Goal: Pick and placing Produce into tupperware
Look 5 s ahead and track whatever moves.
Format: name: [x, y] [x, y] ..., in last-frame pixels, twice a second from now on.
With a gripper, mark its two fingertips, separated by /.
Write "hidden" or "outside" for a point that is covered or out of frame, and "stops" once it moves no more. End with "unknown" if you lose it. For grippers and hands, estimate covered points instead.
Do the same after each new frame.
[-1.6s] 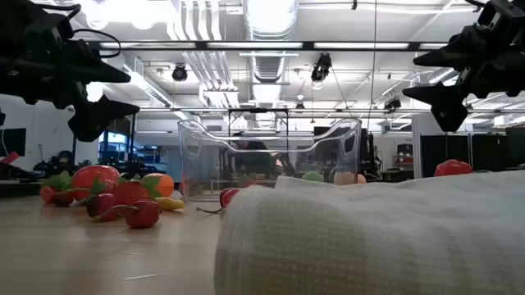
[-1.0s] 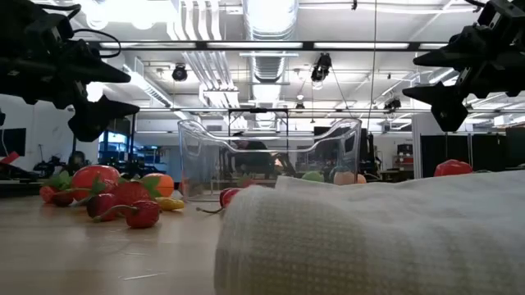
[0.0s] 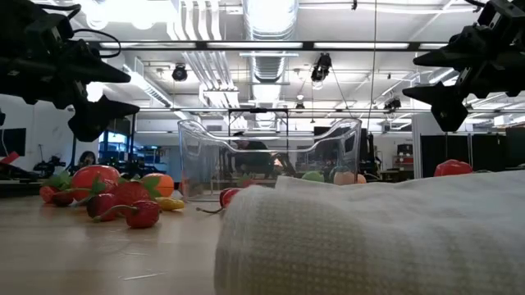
robot's left gripper: [135, 120]/[130, 95] [135, 120]/[130, 95] [135, 120]/[130, 95] [135, 120]/[130, 95] [135, 120]/[130, 95] [136, 119]/[131, 94] [145, 93]/[139, 66] [147, 53]/[136, 29] [149, 58]/[140, 34] [149, 64]/[141, 36] [149, 64]/[140, 36]
robot's right gripper: [413, 64]/[403, 91] [413, 64]/[403, 91] [413, 64]/[403, 91] [401, 89]/[411, 106] [406, 77]/[410, 101] [395, 76]/[400, 97] outside [402, 8]/[422, 13] [381, 39]/[398, 47] [355, 73]/[368, 82] [410, 91]/[430, 94]

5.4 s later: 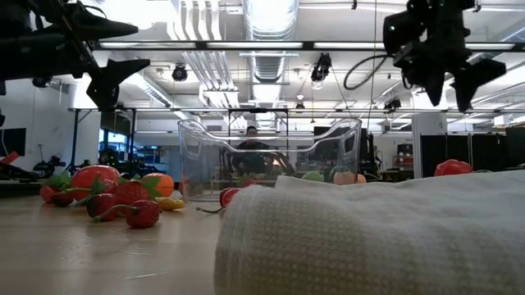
red toy apple: [453, 175] [453, 175] [453, 175] [453, 175] [453, 175] [453, 175] [453, 175] [440, 157] [361, 76] [289, 154] [237, 173]
robot's left gripper: [152, 73]/[143, 46] [153, 83]/[146, 55] [154, 87]/[148, 60] [155, 96]/[149, 70] [155, 101]/[150, 75] [155, 100]/[150, 74] [155, 101]/[150, 75] [155, 101]/[150, 75] [155, 101]/[150, 75] [155, 98]/[152, 68] [162, 85]/[162, 56]
robot's right gripper: [436, 107]/[460, 113] [440, 130]/[465, 135] [432, 138]/[457, 144] [438, 146]/[468, 152] [457, 154]/[457, 160] [459, 186]/[456, 181] [458, 200]/[460, 193] [447, 191]/[453, 188] [339, 82]/[352, 98] [305, 113]/[322, 128] [326, 59]/[346, 59]

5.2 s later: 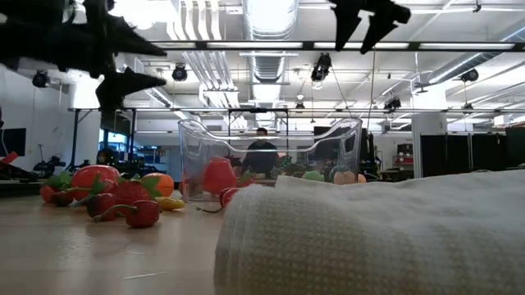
yellow toy lemon: hidden hidden hidden hidden hidden hidden hidden hidden [164, 118] [218, 96] [230, 111]
robot's left gripper: [163, 91]/[166, 70] [108, 150]/[128, 143] [100, 161]/[123, 155] [82, 166]/[108, 162] [82, 175]/[112, 173] [81, 179]/[121, 174] [78, 192]/[114, 192] [89, 184]/[113, 183] [189, 101]/[199, 92] [231, 103]/[233, 94] [234, 129]/[234, 112]
robot's right gripper: [338, 50]/[361, 54] [358, 64]/[386, 66] [367, 87]/[396, 85] [353, 104]/[380, 102] [351, 109]/[377, 107] [349, 109]/[374, 107] [350, 112]/[375, 109] [350, 112]/[375, 109] [349, 112]/[373, 110] [348, 113]/[373, 113] [354, 116]/[378, 116]

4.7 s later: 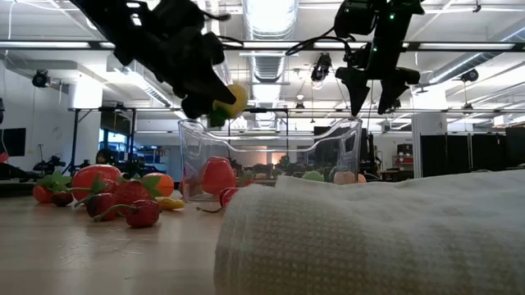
yellow toy lemon: [231, 101] [233, 126] [248, 176] [264, 178] stops
robot's left gripper: [235, 118]/[234, 104] [232, 129]/[233, 112] [232, 134]/[236, 108] [167, 123]/[189, 107] [79, 132]/[106, 129] [14, 133]/outside [12, 138]/outside [37, 131]/[47, 129] [43, 128]/[56, 128] [48, 129]/[59, 130] [49, 130]/[60, 130]
robot's right gripper: [353, 115]/[378, 114] [356, 117]/[381, 116] [356, 117]/[380, 116] [321, 98]/[339, 110] [318, 109]/[337, 119] [314, 120]/[332, 130] [317, 122]/[335, 130] [338, 163]/[360, 167] [333, 179]/[356, 181] [330, 178]/[352, 179] [333, 184]/[353, 184]

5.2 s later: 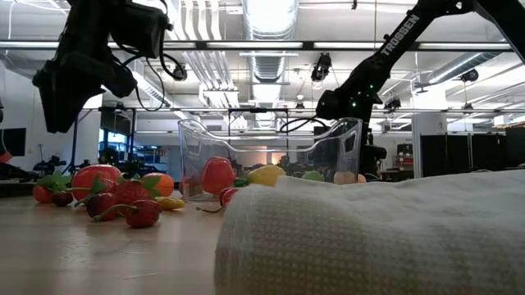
small green toy watermelon: [341, 176] [340, 176] [338, 176] [338, 176] [339, 176] [340, 176] [341, 176] [341, 176] [333, 155] [313, 105] [299, 170]
robot's left gripper: [51, 130]/[61, 131] [57, 131]/[66, 133] [50, 138]/[57, 142] [59, 142]/[68, 144] [60, 142]/[67, 144] [68, 143]/[76, 146] [70, 144]/[79, 146] [70, 144]/[79, 146] [71, 144]/[79, 146] [76, 144]/[84, 146] [79, 145]/[85, 147]
robot's right gripper: [334, 183]/[352, 184] [341, 182]/[357, 182] [328, 159]/[348, 163] [324, 170]/[352, 174] [326, 172]/[354, 176] [327, 174]/[354, 178] [330, 178]/[358, 183] [335, 180]/[357, 183] [327, 166]/[349, 171] [300, 98]/[317, 117] [289, 105]/[314, 125]

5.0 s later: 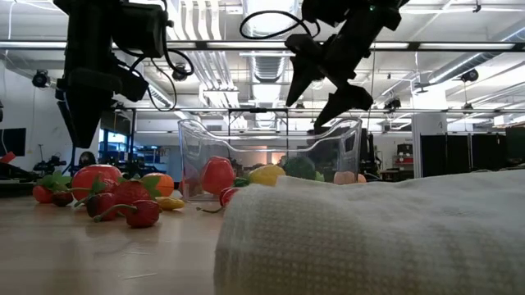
yellow toy lemon: [267, 178] [255, 179] stops
small green toy watermelon: [299, 170] [295, 171] [309, 172] [324, 172] [321, 173] [317, 173] stops
robot's left gripper: [79, 145]/[85, 147] [87, 145]/[93, 149] [105, 147]/[132, 144] [179, 129]/[214, 105] [213, 108]/[239, 79] [277, 62]/[277, 29] [298, 67]/[292, 35] [293, 62]/[291, 25] [294, 48]/[290, 13] stops
robot's right gripper: [289, 105]/[314, 125] [275, 65]/[303, 89] [322, 62]/[344, 74] [354, 15]/[362, 30] [378, 9]/[384, 26] [400, 19]/[401, 31] [409, 8]/[409, 22] [404, 12]/[405, 26] stops

